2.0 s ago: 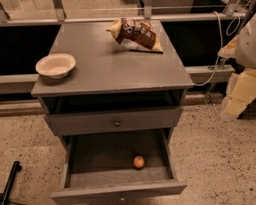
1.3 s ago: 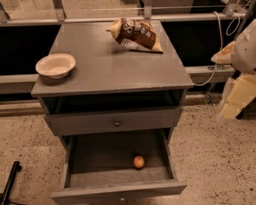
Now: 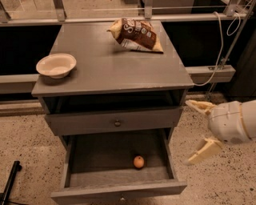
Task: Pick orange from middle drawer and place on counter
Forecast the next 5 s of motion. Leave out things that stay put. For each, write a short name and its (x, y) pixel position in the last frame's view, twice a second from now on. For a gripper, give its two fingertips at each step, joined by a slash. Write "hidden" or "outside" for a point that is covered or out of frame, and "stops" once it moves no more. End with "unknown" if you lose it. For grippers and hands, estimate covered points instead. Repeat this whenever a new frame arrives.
orange: (138, 162) (138, 162) (138, 162) (138, 162) (138, 162) (138, 162) (138, 162) (138, 162) (139, 161) (139, 161) (142, 156)
robot gripper: (186, 102)/(186, 163) (175, 115)/(168, 170) (167, 124)/(159, 174) (160, 129)/(153, 176) (153, 135)/(147, 178) (151, 139)/(143, 178) (148, 143)/(140, 177) (146, 144)/(137, 175) (142, 148)/(135, 171) (138, 152)/(133, 167) (139, 148)/(135, 162)

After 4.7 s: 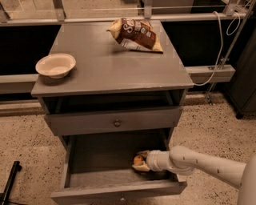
orange: (139, 161) (143, 154) (147, 147) (155, 127) (162, 108) (163, 89) (151, 72) (143, 61) (142, 64) (142, 67) (141, 68)
robot gripper: (137, 153)/(133, 166) (140, 146)/(137, 159) (144, 139)/(141, 153) (149, 119)/(149, 135) (155, 99)/(157, 118) (156, 80)/(158, 100) (145, 64)/(145, 80) (138, 54)/(136, 69) (137, 57)/(135, 71) (137, 61)/(134, 74) (137, 62)/(134, 75)

